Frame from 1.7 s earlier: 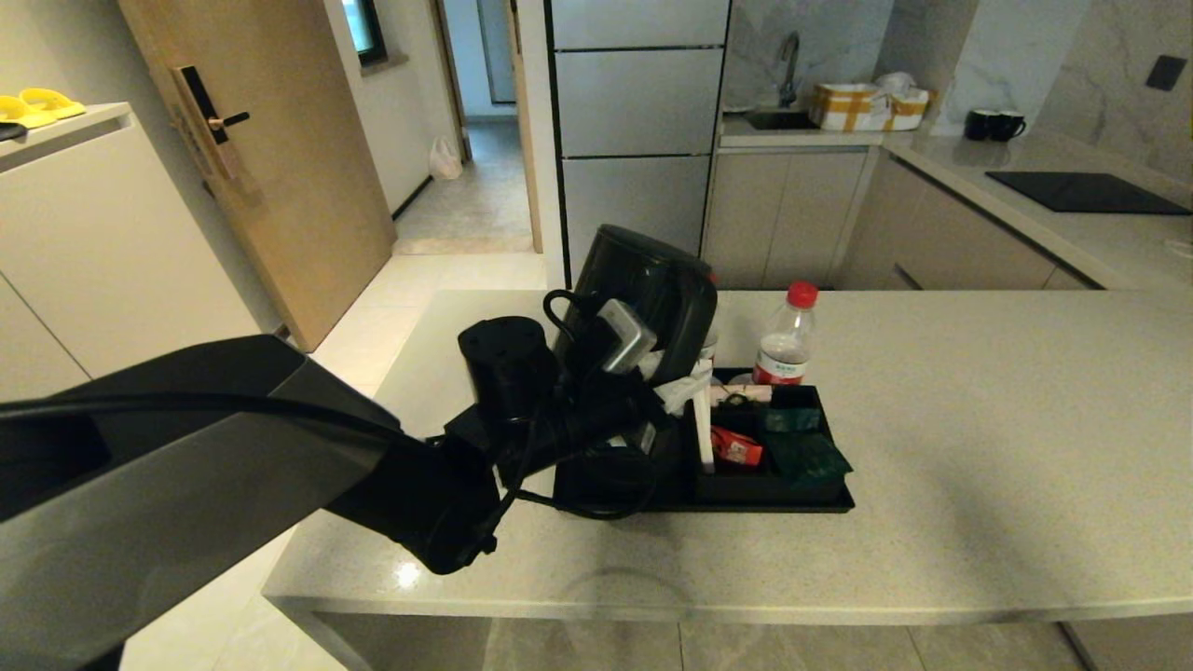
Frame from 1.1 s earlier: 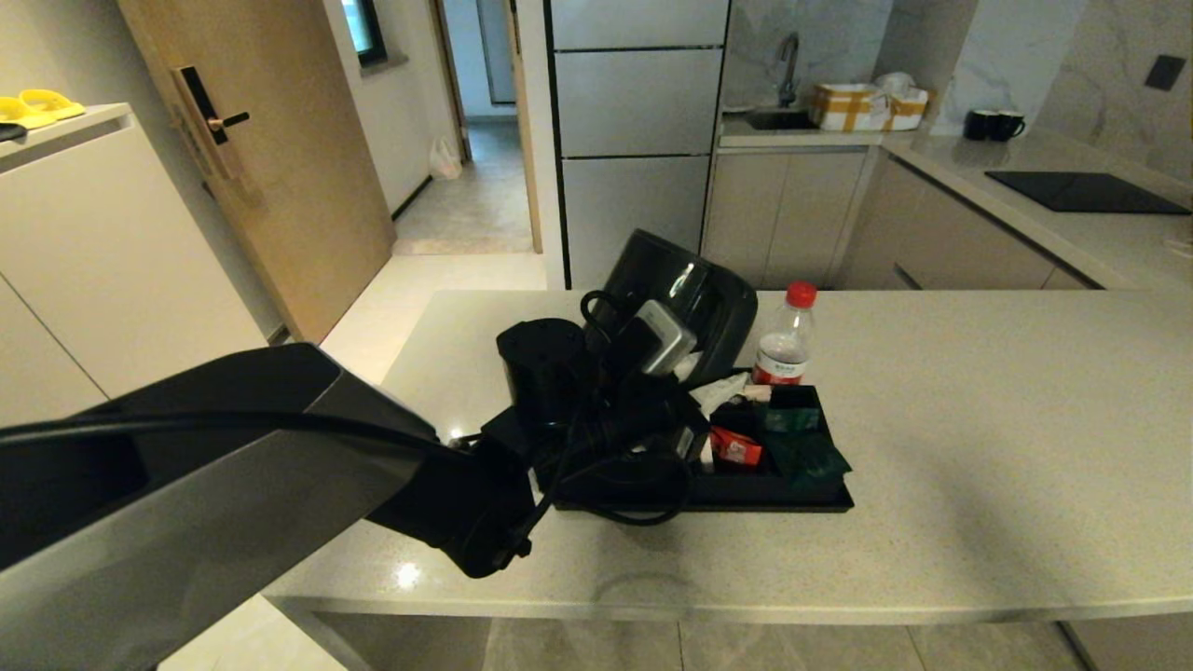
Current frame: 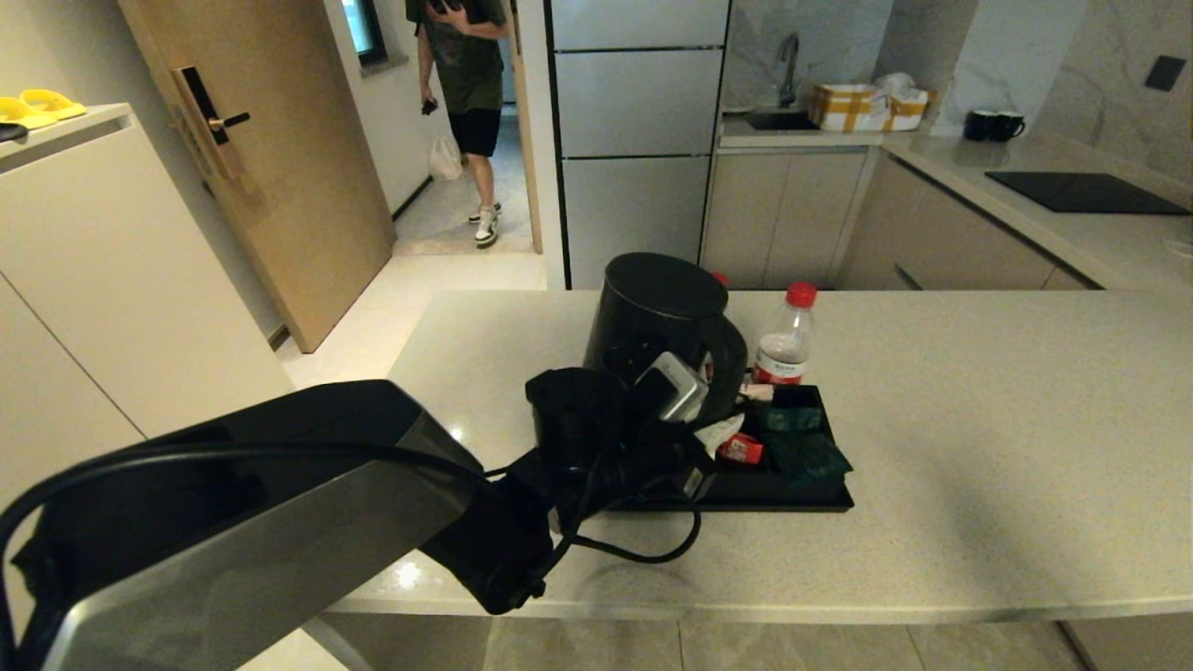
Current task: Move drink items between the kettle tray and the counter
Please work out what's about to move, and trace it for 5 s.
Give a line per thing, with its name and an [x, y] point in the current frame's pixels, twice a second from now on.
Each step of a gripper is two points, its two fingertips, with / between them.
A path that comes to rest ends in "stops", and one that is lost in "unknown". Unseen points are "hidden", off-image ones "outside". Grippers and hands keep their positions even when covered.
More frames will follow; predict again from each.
black electric kettle: [658, 356] [630, 351] [629, 356] [631, 363] [632, 369] [620, 359] [624, 369] [632, 374] [637, 371] [625, 368] [619, 360]
robot's left gripper: [723, 401]/[738, 417] [692, 383]/[707, 396] [674, 381]/[689, 394] [687, 414]/[701, 428] [699, 417]/[713, 432] [688, 392]/[702, 406] [669, 437]/[682, 452] [667, 454]/[680, 469] [659, 436]/[699, 482] [655, 419]/[708, 477] [642, 405]/[702, 464]

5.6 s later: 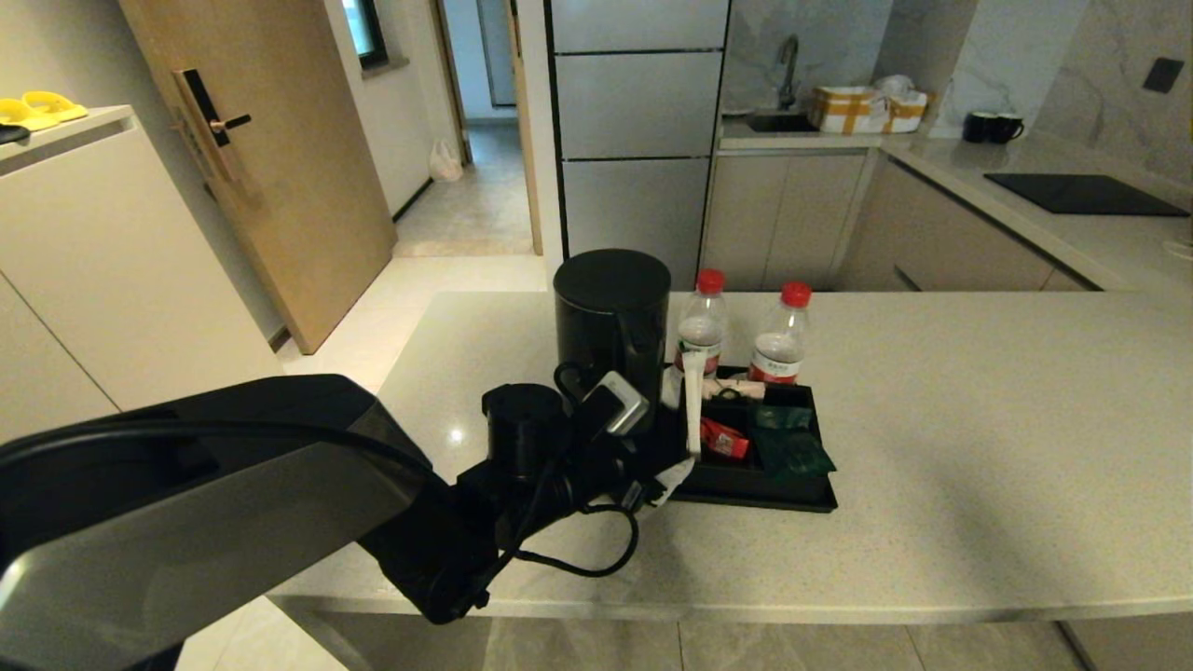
robot's left gripper: [621, 400]/[683, 458] [613, 387]/[679, 443] [606, 383]/[672, 436] [600, 379]/[667, 431] [587, 368]/[656, 417] [578, 365]/[648, 413] [551, 350]/[621, 392] [535, 344]/[606, 384] [511, 339]/[581, 375] [501, 332]/[571, 366] [514, 338]/[584, 374]

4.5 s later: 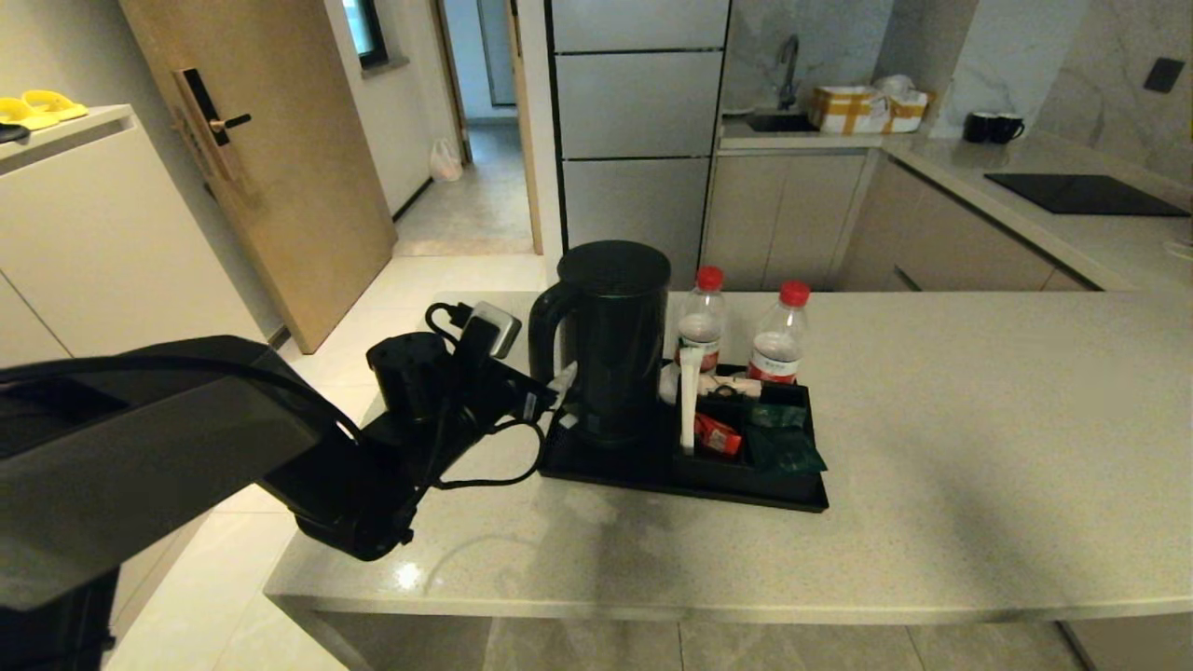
robot's left gripper: [501, 332]/[571, 366] [514, 336]/[583, 371] [528, 350]/[597, 391] [506, 342]/[574, 379] [467, 339]/[536, 370] [436, 335]/[506, 363] [399, 342]/[462, 359] [367, 342]/[370, 342] [216, 333]/[220, 333] outside outside

